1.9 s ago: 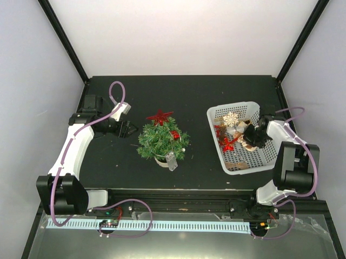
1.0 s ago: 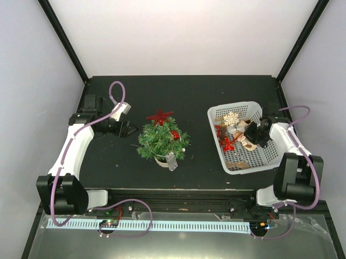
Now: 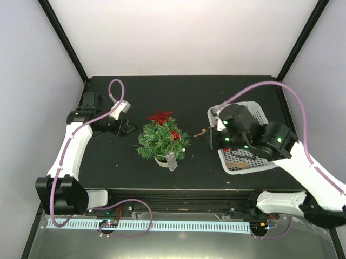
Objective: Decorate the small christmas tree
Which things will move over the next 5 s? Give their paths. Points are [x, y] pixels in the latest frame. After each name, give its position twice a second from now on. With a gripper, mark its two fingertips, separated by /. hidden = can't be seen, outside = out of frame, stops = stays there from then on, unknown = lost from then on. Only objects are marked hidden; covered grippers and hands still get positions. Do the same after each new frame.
gold berry sprig: [201, 133] hidden hidden hidden hidden hidden hidden hidden hidden hidden [151, 138]
left gripper: [137, 127]/[137, 128] [129, 125]/[129, 127] [130, 130]/[129, 137] [141, 140]/[138, 152] [146, 144]/[144, 154] [150, 144]/[148, 153] [151, 144]/[149, 152] [151, 145]/[150, 151] [150, 146]/[150, 150] [149, 147]/[148, 149] [146, 145]/[146, 147]
right gripper: [205, 132]/[205, 134] [170, 139]/[170, 142] [153, 141]/[154, 144] [150, 140]/[151, 142] [149, 141]/[149, 143] [147, 142]/[148, 144] [147, 142]/[148, 144] [147, 142]/[148, 144] [147, 141]/[148, 145] [156, 139]/[157, 145] [181, 134]/[182, 144]

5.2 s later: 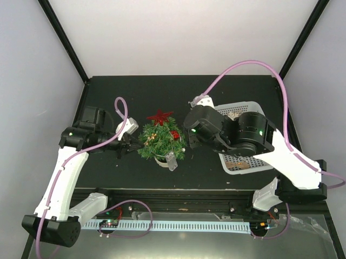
left gripper: [145, 144]/[145, 146] [143, 140]/[143, 141] [146, 141]/[146, 142] [150, 142]/[149, 144] [151, 145]/[151, 146] [151, 146]/[151, 148] [151, 144]/[151, 146] [151, 141]/[149, 145] [154, 140]/[152, 143] [154, 138]/[152, 142] [150, 137]/[147, 141]

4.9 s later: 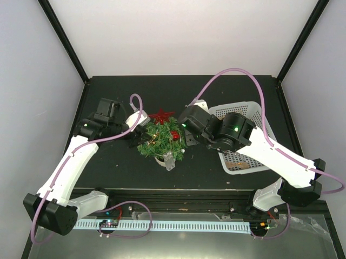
small potted christmas tree: [163, 139] [163, 139] [163, 139] [163, 139] [163, 139] [163, 139] [163, 139] [161, 140] [156, 141] stops
left gripper: [152, 137]/[150, 141] [141, 138]/[137, 143] [129, 140]/[124, 145] [131, 147]/[127, 152] [133, 155]/[129, 160] [142, 149]/[137, 153] [145, 141]/[140, 147] [147, 134]/[142, 141] [146, 127]/[142, 133] [144, 121]/[139, 128] [141, 116]/[137, 122]
right gripper: [184, 130]/[186, 141] [191, 129]/[193, 140] [199, 128]/[200, 139] [194, 128]/[196, 139] [191, 124]/[192, 133] [186, 120]/[187, 126] [184, 125]/[185, 131] [181, 137]/[182, 143] [178, 147]/[180, 154] [181, 150]/[183, 156] [183, 152]/[187, 158]

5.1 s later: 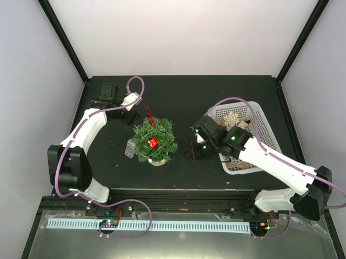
left gripper: [141, 115]/[136, 121] [133, 120]/[128, 125] [127, 126]/[122, 132] [126, 129]/[121, 135] [127, 130]/[122, 136] [128, 131]/[123, 138] [128, 132]/[123, 139] [127, 133]/[122, 140] stops
right gripper: [184, 153]/[187, 158] [179, 139]/[182, 145] [173, 126]/[176, 132] [171, 128]/[174, 133] [179, 135]/[181, 141] [209, 135]/[212, 141] [223, 135]/[226, 141] [226, 135]/[229, 142] [231, 134]/[234, 139] [234, 133]/[237, 138] [233, 135]/[236, 140]

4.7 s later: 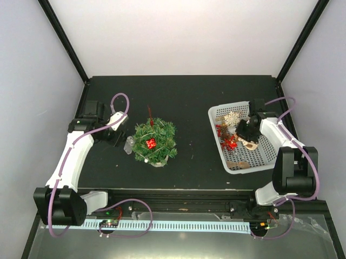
red ribbon bow ornament: [230, 142] [230, 144] [230, 144] [229, 144] [230, 142] [234, 141] [239, 139] [242, 139] [242, 141] stops
right gripper: [236, 133]/[238, 137] [232, 137]/[234, 142] [229, 138]/[232, 144] [228, 137]/[230, 142] [228, 137]/[230, 139] [232, 136]/[234, 138] [238, 131]/[240, 133] [242, 126]/[244, 130] [239, 130]/[243, 136] [233, 138]/[237, 144] [236, 138]/[241, 144]

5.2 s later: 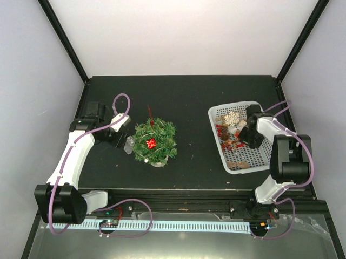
red ribbon bow ornament: [241, 141] [245, 140] [245, 140] [245, 140] [244, 141] [244, 142] hidden [246, 130] [240, 122] [234, 108] [234, 108]
left gripper: [129, 137]/[124, 143] [129, 137]/[124, 143] [129, 137]/[124, 143] [129, 137]/[124, 143] [129, 137]/[124, 143] [129, 137]/[124, 143] [128, 134]/[123, 141] [128, 119]/[126, 128] [142, 93]/[148, 108] [189, 103]/[190, 120] [218, 102]/[220, 118]
right gripper: [238, 138]/[243, 144] [243, 134]/[248, 140] [242, 136]/[247, 141] [238, 136]/[243, 142] [236, 137]/[240, 142] [237, 141]/[239, 144] [238, 136]/[239, 138] [245, 118]/[246, 120] [241, 109]/[242, 111] [240, 96]/[241, 98] [239, 96]/[240, 98]

